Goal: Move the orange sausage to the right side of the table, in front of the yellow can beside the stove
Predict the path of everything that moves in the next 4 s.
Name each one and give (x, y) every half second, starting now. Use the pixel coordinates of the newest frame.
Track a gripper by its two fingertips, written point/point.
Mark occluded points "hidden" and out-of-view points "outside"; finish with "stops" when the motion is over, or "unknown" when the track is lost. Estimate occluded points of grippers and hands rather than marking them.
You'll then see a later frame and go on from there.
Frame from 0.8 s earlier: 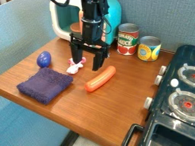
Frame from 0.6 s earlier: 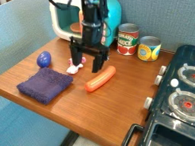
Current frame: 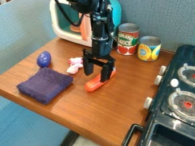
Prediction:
orange sausage: (101, 79) (100, 79) (110, 77) (121, 76) (133, 77) (137, 80) (138, 81) (136, 81) (134, 80)
black robot gripper: (88, 75)/(103, 82) (89, 80)/(103, 87) (102, 79)/(114, 85) (115, 79)/(126, 84) (126, 81)/(137, 86) (130, 85)/(141, 89) (128, 86)/(143, 90) (121, 83)/(139, 86) (116, 80)/(135, 82)

